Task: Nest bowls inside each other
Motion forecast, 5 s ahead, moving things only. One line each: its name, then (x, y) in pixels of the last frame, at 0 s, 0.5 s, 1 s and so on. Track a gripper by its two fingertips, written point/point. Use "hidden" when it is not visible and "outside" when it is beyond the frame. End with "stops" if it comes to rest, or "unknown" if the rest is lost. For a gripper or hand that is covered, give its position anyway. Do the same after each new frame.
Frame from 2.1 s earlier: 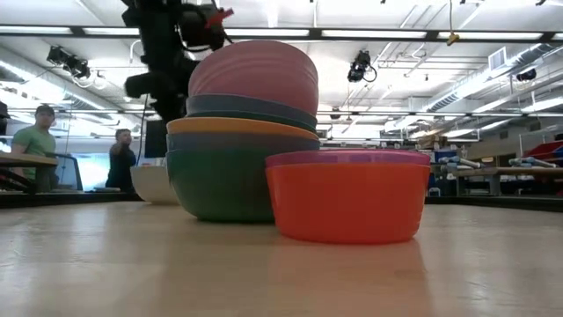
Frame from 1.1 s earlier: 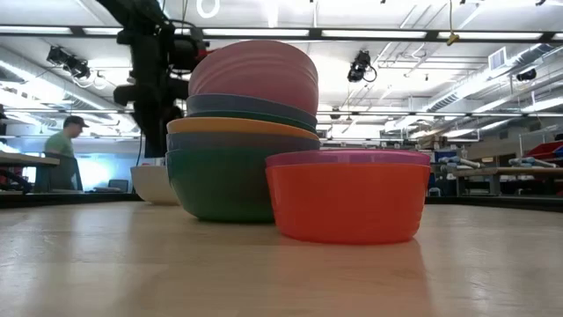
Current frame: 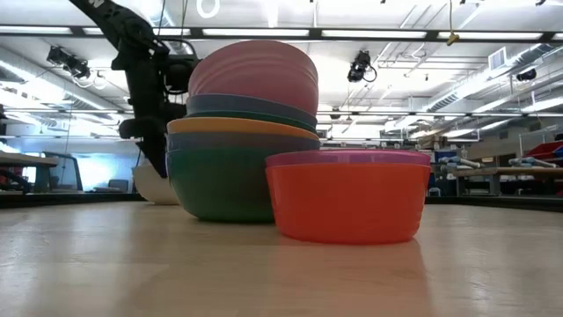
beige bowl: (175, 184) (211, 116) (223, 54) (233, 53) (243, 65) (252, 78) (253, 88) (253, 98) (253, 98) (253, 98) (251, 103)
opaque light pink bowl: (253, 85) (253, 85) (253, 85) (253, 84) (253, 84) (253, 86) (253, 96) (252, 107) (252, 107) (252, 107) (250, 112)
robot's left gripper: (167, 177)/(167, 177) (202, 113)/(202, 113) (205, 26)/(205, 25) (218, 20)/(215, 15) (216, 26)/(209, 8) (222, 34)/(216, 18) (222, 35)/(217, 19) (221, 36)/(216, 20) (172, 42)/(166, 27) outside (290, 23)/outside
robot's right gripper: outside outside outside outside outside (297, 9)/(305, 35) (275, 39)/(286, 56) (270, 53)/(281, 68) (365, 15)/(370, 32) (449, 38)/(454, 45) (452, 31)/(457, 37)

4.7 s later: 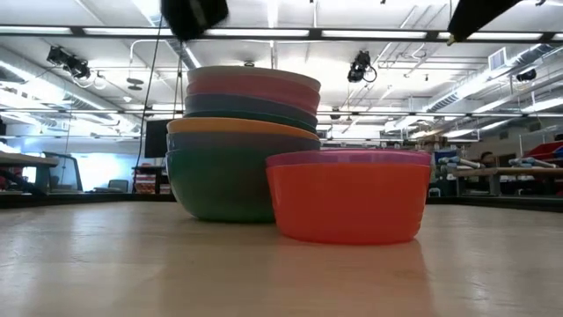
translucent magenta bowl: (348, 192) (348, 192) (348, 192) (348, 192) (348, 192) (348, 192) (348, 192) (349, 192) (369, 189) (407, 119) (464, 156)
translucent orange bowl: (348, 202) (348, 202) (348, 202) (348, 202) (348, 202) (348, 202) (348, 202) (349, 202) (369, 200) (406, 131) (464, 166)
robot's left gripper: outside (297, 53)/(292, 29) (285, 33)/(278, 26) outside outside outside outside outside outside outside outside
robot's right gripper: (453, 34)/(459, 40) (453, 30)/(458, 36) (450, 24)/(455, 35) (425, 78)/(436, 96) (398, 109)/(410, 130) (397, 152)/(410, 167) (393, 153)/(406, 167) (396, 159)/(406, 172) (399, 175)/(403, 179) (406, 148)/(406, 148) (450, 159)/(450, 159)

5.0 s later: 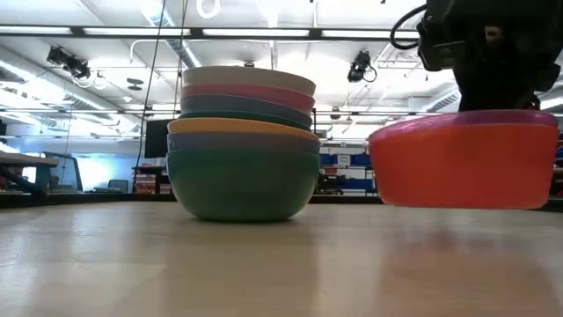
translucent magenta bowl: (464, 156) (453, 168) (449, 173) (437, 106) (466, 97) (492, 161) (500, 192) (501, 192) (503, 192) (505, 193) (486, 158)
translucent orange bowl: (464, 166) (453, 179) (449, 181) (436, 117) (466, 108) (492, 172) (500, 203) (501, 203) (503, 203) (505, 203) (484, 171)
robot's right gripper: (450, 159)/(450, 159) (443, 155)/(443, 155) (439, 156)/(439, 156) (432, 123)/(432, 123) (457, 119)/(457, 119) (472, 131)/(473, 133) (479, 162)/(479, 163) (478, 167)/(477, 169) (482, 177)/(481, 178) (484, 178)/(484, 178) (467, 148)/(467, 148)

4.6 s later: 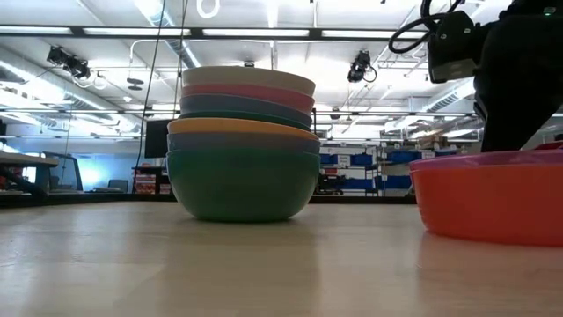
translucent magenta bowl: (505, 193) (481, 149) (457, 105) (428, 69) (335, 14) (269, 34) (257, 79) (252, 97) stops
translucent orange bowl: (505, 203) (479, 162) (453, 122) (471, 192) (474, 197) (478, 198) (477, 198) (476, 199) (477, 199) (477, 200) (471, 191)
robot's right gripper: (483, 178)/(483, 178) (456, 125)/(456, 125) (446, 100)/(446, 100) (440, 103)/(440, 103) (350, 18)/(350, 18) (289, 48)/(289, 48) (278, 66)/(283, 77) (368, 80)/(373, 90) (477, 144)/(481, 148) (484, 180)/(489, 178) (487, 190)/(488, 189)

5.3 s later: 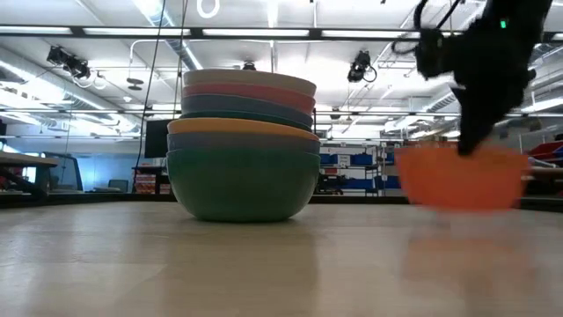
translucent orange bowl: (462, 179) (371, 117) (280, 55) (255, 54) hidden hidden hidden hidden hidden hidden hidden
robot's left gripper: outside outside outside outside outside outside outside outside outside (151, 8)/(148, 1) (134, 13)/(132, 6)
robot's right gripper: (467, 163)/(467, 163) (355, 9)/(355, 9) (295, 46)/(295, 46) (286, 76)/(286, 76) (288, 72)/(293, 85) outside outside outside outside outside outside

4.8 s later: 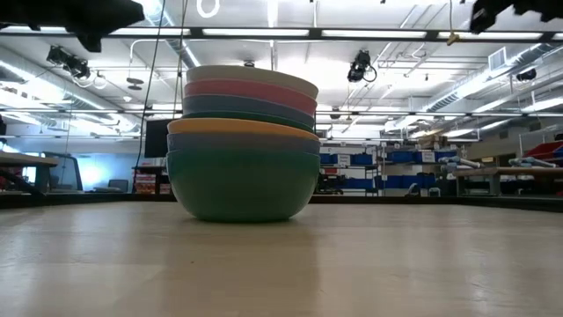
robot's left gripper: (146, 17)/(145, 10) (132, 15)/(129, 7) (140, 53)/(138, 48) (144, 66)/(143, 61) (149, 88)/(151, 86) (154, 88)/(155, 85) (153, 91)/(150, 87) (153, 91)/(148, 86) (153, 92)/(148, 88) (153, 87)/(149, 81) (153, 93)/(149, 87)
robot's right gripper: outside outside (461, 31)/(450, 40) (457, 42)/(447, 50) (440, 78)/(434, 83) (436, 86)/(432, 91) (436, 96)/(432, 100) (440, 97)/(435, 102) (444, 96)/(437, 101) (443, 99)/(437, 103) (457, 46)/(447, 55)

